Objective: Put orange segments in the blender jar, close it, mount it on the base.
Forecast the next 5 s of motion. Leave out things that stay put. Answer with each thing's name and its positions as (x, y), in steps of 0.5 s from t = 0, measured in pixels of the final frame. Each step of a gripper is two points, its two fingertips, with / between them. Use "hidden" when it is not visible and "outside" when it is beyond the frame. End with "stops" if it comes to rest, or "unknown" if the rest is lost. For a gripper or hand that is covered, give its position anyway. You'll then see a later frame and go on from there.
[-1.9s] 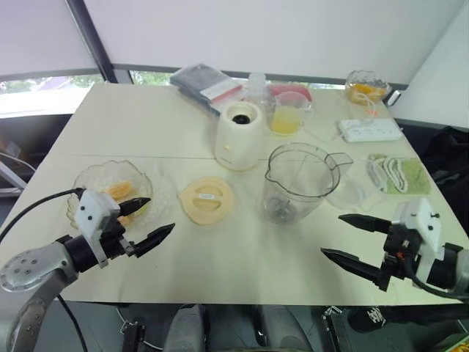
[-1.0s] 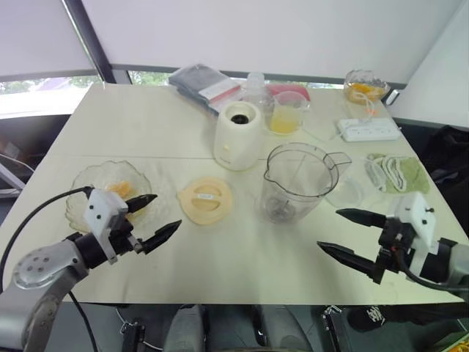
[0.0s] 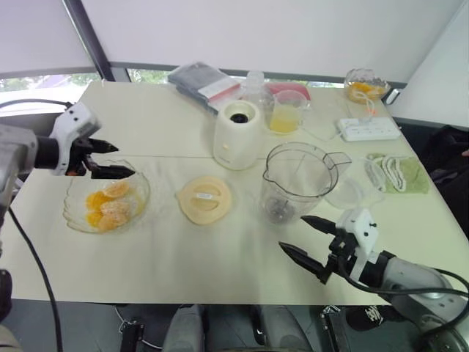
peeled orange piece: (119, 190) (119, 190) (119, 190) (119, 190) (119, 190) (119, 189) (119, 188) (119, 187) (121, 185) (125, 181) (140, 176)
left gripper: (119, 150)/(136, 172) (107, 186)/(114, 196) (113, 186)/(121, 195) (118, 186)/(127, 194) (122, 186)/(131, 193) (121, 186)/(130, 193) (120, 186)/(129, 194) (121, 185)/(130, 192) (122, 183)/(128, 188) (127, 180)/(132, 184) (145, 174)/(150, 177)
right gripper: (300, 217)/(278, 242) (292, 215)/(272, 241) (290, 217)/(270, 244) (288, 219)/(269, 247) (287, 221)/(269, 249) (287, 222)/(269, 249) (288, 223)/(270, 250) stops

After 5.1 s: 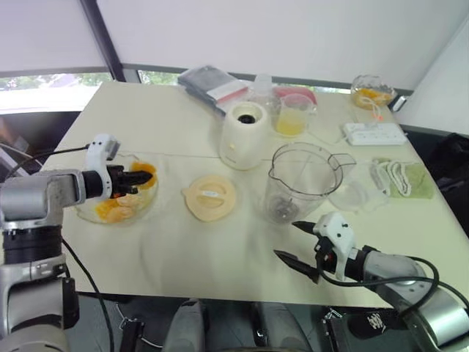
peeled orange piece: (143, 175) (221, 120) (309, 120) (300, 188) (293, 201) (293, 201) (296, 201) (292, 200) (292, 200) (289, 198) (287, 198)
left gripper: (149, 173)/(153, 176) (226, 119)/(230, 122) (313, 121)/(317, 126) (309, 159)/(314, 180) (310, 130)/(322, 156) (259, 71)/(281, 89) (208, 164)/(224, 184) (215, 162)/(232, 184) (213, 165)/(229, 186) (214, 168)/(231, 190) (215, 168)/(232, 190)
right gripper: (292, 223)/(273, 250) (297, 222)/(277, 247) (313, 239)/(286, 255) (318, 243)/(289, 257) (317, 241)/(288, 256) (340, 219)/(309, 233) (402, 199)/(361, 204) (410, 199)/(372, 199) (402, 197)/(366, 197) (397, 193)/(368, 193) (391, 190)/(369, 190)

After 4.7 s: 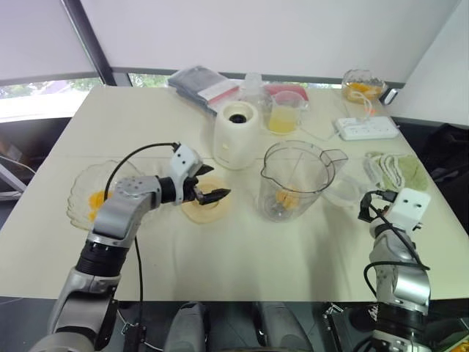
translucent plastic measuring jug of water: (353, 181) (352, 180) (351, 180) (354, 179) (366, 166) (381, 133) (375, 114) (361, 114) (358, 117) (352, 126) (349, 132)
left gripper: (215, 169)/(232, 191) (214, 168)/(232, 190) (214, 167)/(232, 189) (215, 169)/(233, 191) (220, 172)/(237, 195) (223, 176)/(239, 198) (228, 178)/(245, 201) (234, 181)/(251, 204) (237, 183)/(253, 206) stops
right gripper: (394, 192)/(367, 192) (388, 188)/(370, 189) (382, 184)/(373, 186) (383, 182)/(377, 183) (397, 165)/(391, 167) (418, 131)/(412, 133) (414, 106)/(409, 110) (402, 97)/(398, 103) (400, 96)/(396, 103) (391, 99)/(387, 105) (387, 100)/(383, 107)

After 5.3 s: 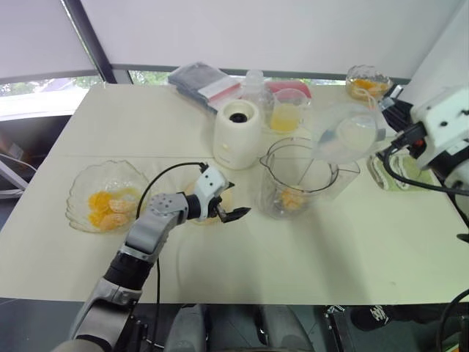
translucent plastic measuring jug of water: (347, 133) (347, 133) (346, 132) (346, 123) (347, 115) (369, 109) (409, 125) (412, 174) (411, 192) (410, 203) (409, 204)
left gripper: (234, 185)/(251, 208) (234, 186)/(251, 208) (234, 186)/(251, 208) (234, 186)/(251, 208) (234, 186)/(251, 208) (234, 187)/(251, 210) (235, 189)/(251, 212) (234, 190)/(250, 214) (234, 193)/(249, 217) stops
right gripper: (384, 100)/(380, 107) (382, 98)/(378, 105) (380, 98)/(377, 104) (383, 94)/(379, 101) (385, 91)/(381, 97) (408, 96)/(404, 102) (451, 128)/(444, 132) (449, 184)/(442, 186) (447, 203)/(437, 206) (449, 217)/(429, 219) (456, 222)/(423, 223)

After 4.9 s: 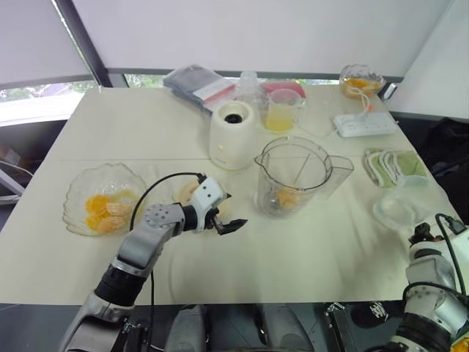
peeled orange piece: (288, 197) (288, 197) (289, 198) (291, 198) (295, 199) (296, 199) stops
clear blender jar: (293, 177) (292, 177) (294, 177) (296, 177) (301, 179) (304, 180) (304, 180) (304, 180) (303, 179) (304, 179) (307, 180)
translucent plastic measuring jug of water: (410, 204) (406, 202) (408, 203) (409, 204) (414, 209) (417, 211) (417, 211) (417, 211) (415, 210) (417, 211) (420, 212)
pale orange blender lid: (202, 202) (202, 202) (203, 201) (204, 200) (208, 200) (209, 199) (210, 200) (218, 198) (239, 181) (232, 156) (232, 132)
left gripper: (232, 196)/(248, 220) (232, 196)/(248, 220) (210, 182)/(221, 208) (188, 168)/(194, 197) (199, 176)/(196, 203) (209, 184)/(204, 209) (211, 193)/(209, 203) (219, 192)/(219, 198) (238, 175)/(239, 181) (232, 149)/(232, 156) (233, 124)/(231, 133)
right gripper: (456, 221)/(424, 224) (457, 223)/(420, 220) (396, 218)/(364, 225) (335, 212)/(307, 231) (321, 210)/(293, 231) (324, 215)/(293, 233) (327, 221)/(294, 238) (329, 221)/(297, 239) (333, 221)/(302, 240) (334, 212)/(303, 229) (342, 204)/(310, 216)

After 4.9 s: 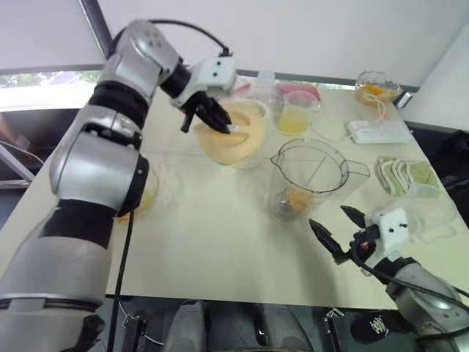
clear blender jar: (307, 180) (307, 179) (307, 179) (309, 181) (304, 180) (300, 179) (297, 178) (297, 180) stops
translucent plastic measuring jug of water: (421, 212) (420, 212) (419, 211) (420, 212) (416, 209) (413, 206) stops
pale orange blender lid: (231, 133) (237, 131) (244, 130) (250, 128) (274, 128) (296, 132) (306, 148) (304, 157) (299, 155) (298, 159) (303, 160)
left gripper: (232, 125)/(230, 133) (239, 123)/(237, 132) (246, 122)/(244, 130) (252, 121)/(250, 130) (275, 121)/(272, 130) (297, 124)/(293, 134) (307, 139)/(304, 149) (307, 148)/(302, 157) (303, 146)/(298, 156) (301, 149)/(296, 159) (306, 152)/(301, 161)
right gripper: (340, 205)/(309, 219) (348, 197)/(317, 205) (357, 188)/(326, 192) (359, 180)/(337, 180) (353, 177)/(336, 178) (346, 174)/(335, 176) (344, 174)/(332, 176) (346, 178)/(333, 179) (345, 182)/(332, 182) stops

